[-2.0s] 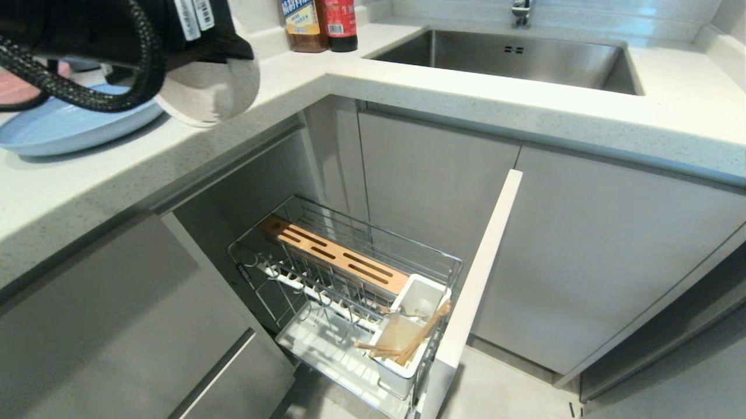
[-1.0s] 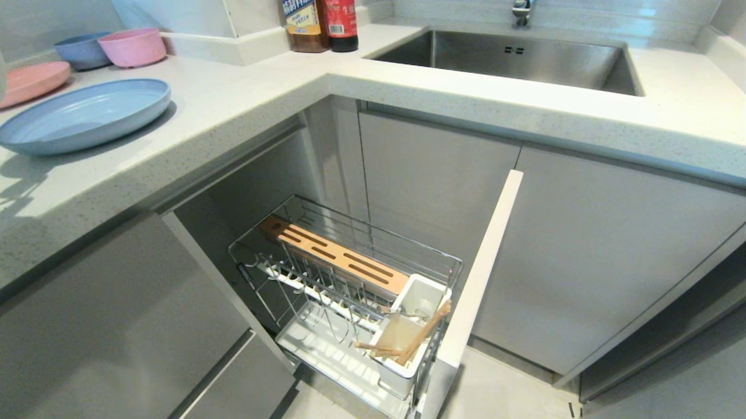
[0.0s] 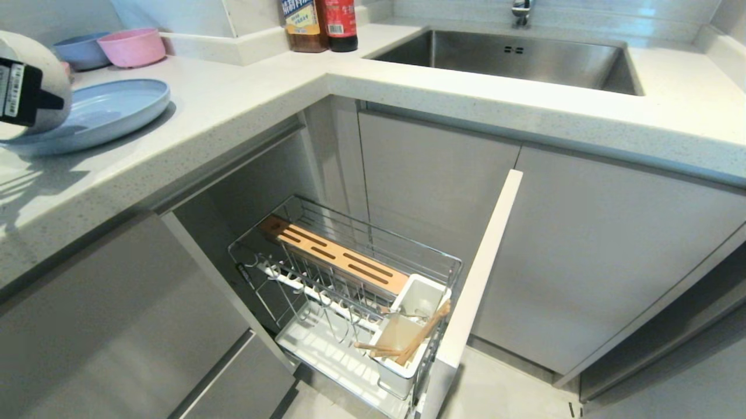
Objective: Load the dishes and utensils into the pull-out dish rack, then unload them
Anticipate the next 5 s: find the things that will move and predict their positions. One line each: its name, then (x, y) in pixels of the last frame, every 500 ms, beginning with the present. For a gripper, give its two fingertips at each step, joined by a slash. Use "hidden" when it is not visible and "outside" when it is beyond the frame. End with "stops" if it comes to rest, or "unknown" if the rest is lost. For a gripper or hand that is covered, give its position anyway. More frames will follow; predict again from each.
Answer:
white bowl: (20, 85) (40, 90) (59, 95) (59, 101) stops
robot's left gripper: (66, 110)/(67, 111) (76, 118)/(83, 120) (55, 112)/(111, 129) (20, 76)/(103, 98) outside outside outside (200, 83)/(201, 81) (318, 198)/(319, 197) (334, 261)/(354, 244) (348, 304)/(390, 270)

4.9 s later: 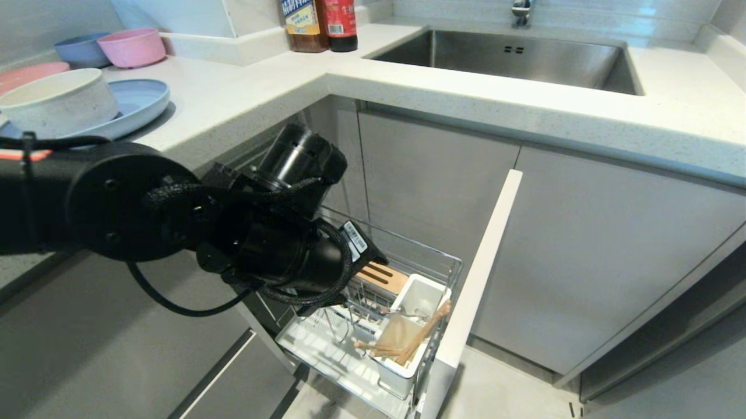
metal fork: (406, 313) (406, 313) (406, 313) (406, 313) (406, 313) (406, 313) (407, 312) (407, 304) (404, 287) (401, 271) (379, 229)
robot's left gripper: (345, 301)/(386, 269) (359, 317)/(407, 279) (369, 320)/(416, 281) (377, 323)/(425, 283) (381, 328)/(430, 288) (380, 329)/(429, 290) (399, 315)/(409, 307) (403, 310)/(405, 309) (402, 288)/(403, 287) (392, 273)/(394, 271) (368, 236)/(370, 234)

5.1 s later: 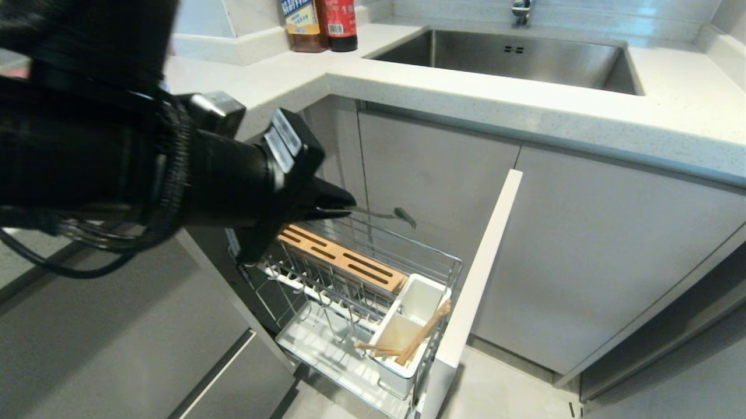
white bowl: hidden (58, 104) (58, 104) (58, 104) (58, 104) (58, 104) (58, 104) (56, 104) (50, 106) (42, 107) (40, 107)
metal fork: (371, 214) (231, 50) hidden hidden (79, 26) (93, 43) (108, 64) (117, 78) (119, 84) (125, 99) (125, 100)
robot's left gripper: (353, 213)/(355, 211) (164, 32)/(165, 28) outside outside (59, 31)/(62, 30) (107, 62)/(110, 62) (121, 84)/(124, 83) (119, 99)/(122, 98) (119, 109)/(122, 108) (98, 109)/(136, 100) (71, 90)/(139, 71)

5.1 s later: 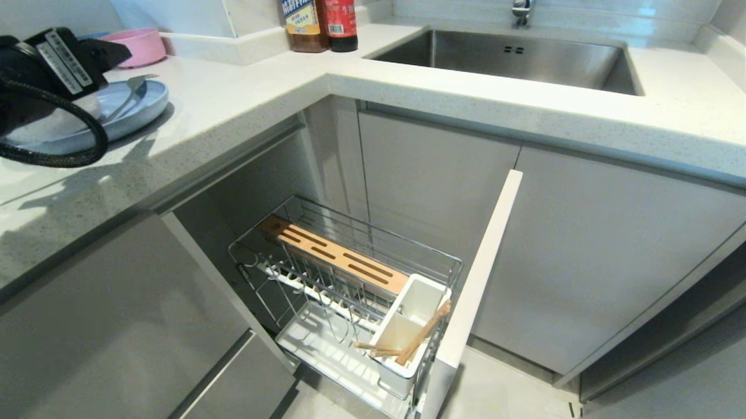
robot's left gripper: (69, 85)/(142, 64) (37, 36)/(119, 1) (83, 3)/outside (253, 135)/(254, 134) (311, 244)/(312, 244) (347, 300)/(348, 300) (348, 315)/(373, 314) (334, 344)/(385, 346) (338, 367)/(399, 371) (344, 368)/(407, 373) (318, 362)/(377, 380)

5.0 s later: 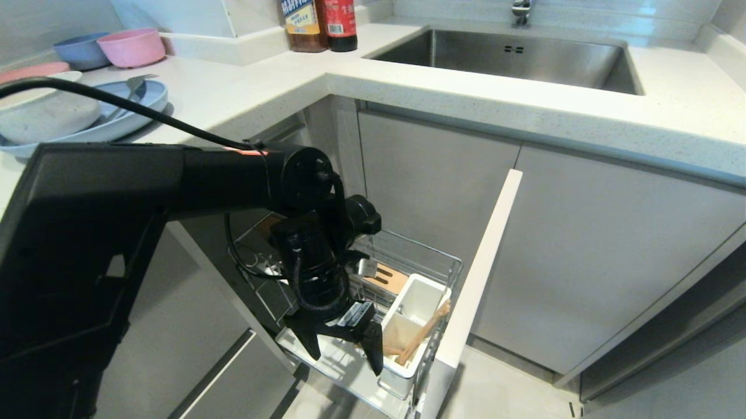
wooden chopstick: (381, 349) (381, 349) (381, 349) (381, 348) (376, 345) (370, 342) (361, 339) (340, 334) (299, 320) (268, 307) hidden
robot's left gripper: (318, 362)/(377, 380) (315, 356)/(370, 384) (329, 356)/(382, 385) (335, 354)/(376, 376) (355, 354)/(359, 356) (353, 350)/(358, 352) (326, 356)/(331, 358) (304, 347)/(310, 349) (254, 349)/(260, 353) (185, 313)/(190, 316) (68, 111)/(72, 108)

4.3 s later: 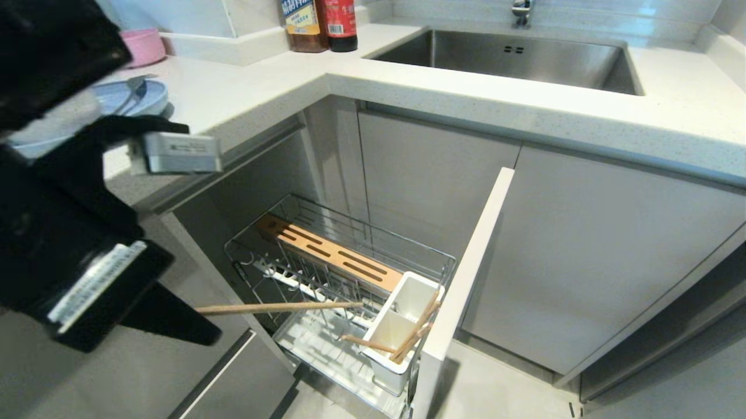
wooden chopstick: (268, 307) hidden hidden hidden hidden (108, 51) (121, 66) (134, 82) (135, 89) (128, 97) (125, 102)
robot's left gripper: (210, 342)/(216, 346) (117, 178)/(122, 177) outside outside (71, 58)/(78, 55) (119, 90)/(125, 88) (141, 118)/(147, 116) (142, 124)/(149, 122) (123, 125)/(164, 113) (110, 113)/(172, 94) (119, 94)/(167, 77)

